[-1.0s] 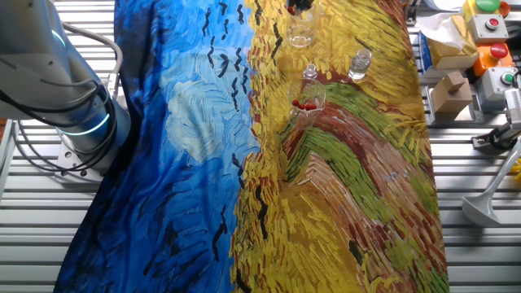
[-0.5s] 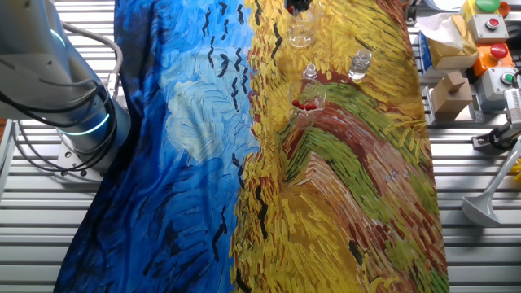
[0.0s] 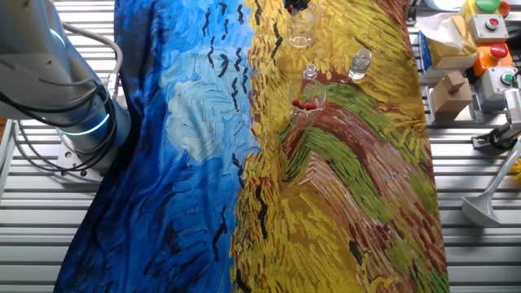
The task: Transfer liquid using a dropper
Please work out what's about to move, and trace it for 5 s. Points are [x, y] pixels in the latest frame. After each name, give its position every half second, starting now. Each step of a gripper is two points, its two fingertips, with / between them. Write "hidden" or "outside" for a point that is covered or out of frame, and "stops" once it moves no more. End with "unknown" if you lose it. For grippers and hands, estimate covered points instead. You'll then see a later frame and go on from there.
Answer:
gripper: [288, 11]/[293, 16] [287, 11]/[293, 16] [287, 11]/[293, 16] [290, 12]/[290, 13] [289, 6]/[289, 6] [289, 4]/[289, 5] [289, 5]/[289, 6] [290, 9]/[290, 9] [290, 10]/[291, 11] stops

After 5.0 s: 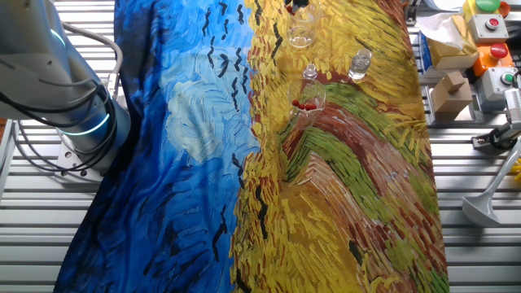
gripper: [288, 7]/[294, 11] [288, 3]/[293, 8] [289, 12]/[289, 12] [289, 12]/[289, 12] [290, 20]/[290, 20] [289, 44]/[289, 44] [289, 46]/[289, 46] [293, 64]/[293, 64] [298, 99]/[298, 99] [298, 102]/[298, 102] [303, 134]/[303, 134]

